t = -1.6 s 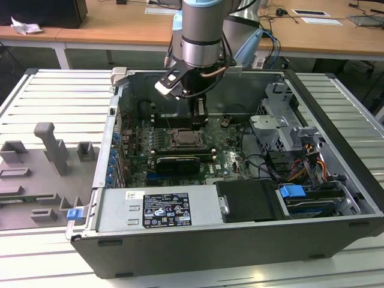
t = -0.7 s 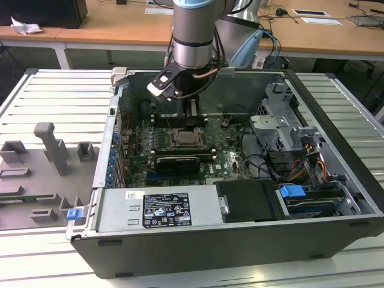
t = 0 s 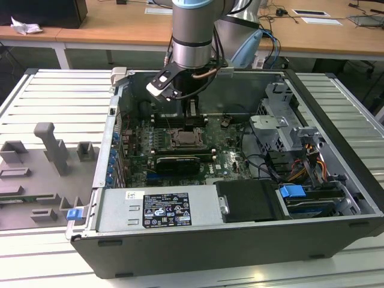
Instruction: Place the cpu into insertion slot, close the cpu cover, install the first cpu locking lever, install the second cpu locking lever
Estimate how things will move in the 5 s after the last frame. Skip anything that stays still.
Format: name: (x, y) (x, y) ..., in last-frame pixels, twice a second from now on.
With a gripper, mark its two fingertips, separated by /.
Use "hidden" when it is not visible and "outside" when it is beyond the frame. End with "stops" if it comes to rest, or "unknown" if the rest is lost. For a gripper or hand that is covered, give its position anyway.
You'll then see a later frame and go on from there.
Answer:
gripper: (188, 133)/(188, 133) (188, 133)/(188, 133) (188, 133)/(188, 133) (188, 132)/(188, 132) (188, 131)/(188, 131) (189, 128)/(189, 128) (189, 125)/(189, 125) (189, 122)/(189, 122) stops

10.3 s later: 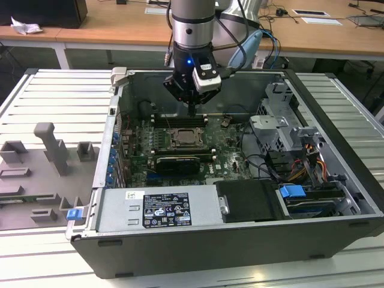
gripper: (192, 118)/(192, 118) (192, 118)/(192, 118) (192, 117)/(192, 117) (191, 117)/(191, 117) (187, 117)/(186, 117) (183, 118)/(183, 118) (180, 118)/(180, 118) (172, 119)/(172, 119) (168, 120)/(168, 120) (163, 121)/(163, 121) (160, 121)/(160, 121)

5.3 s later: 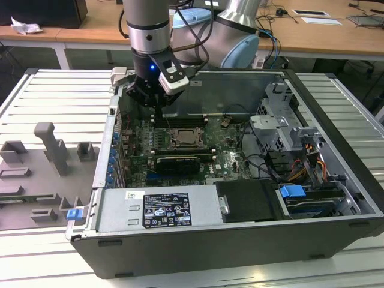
metal cpu locking lever: (167, 119) (167, 119) (167, 119) (169, 120) (173, 121) (177, 122) (181, 123) stops
gripper: (159, 121)/(159, 121) (159, 120)/(159, 120) (159, 118)/(159, 118) (159, 118)/(159, 118) (160, 118)/(160, 118) (167, 118)/(167, 118) (175, 118)/(174, 118) (182, 118)/(182, 118) (184, 118)/(183, 118) (185, 121)/(185, 121) (186, 120)/(186, 121)

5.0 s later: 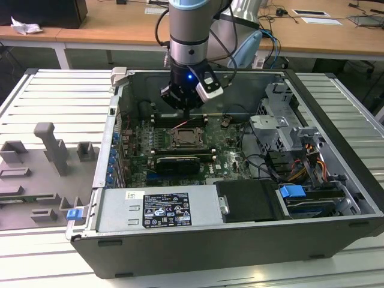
gripper: (186, 120)/(186, 121) (186, 122)/(185, 122) (187, 124)/(187, 124) (189, 124)/(189, 124) (189, 126)/(189, 126) stops

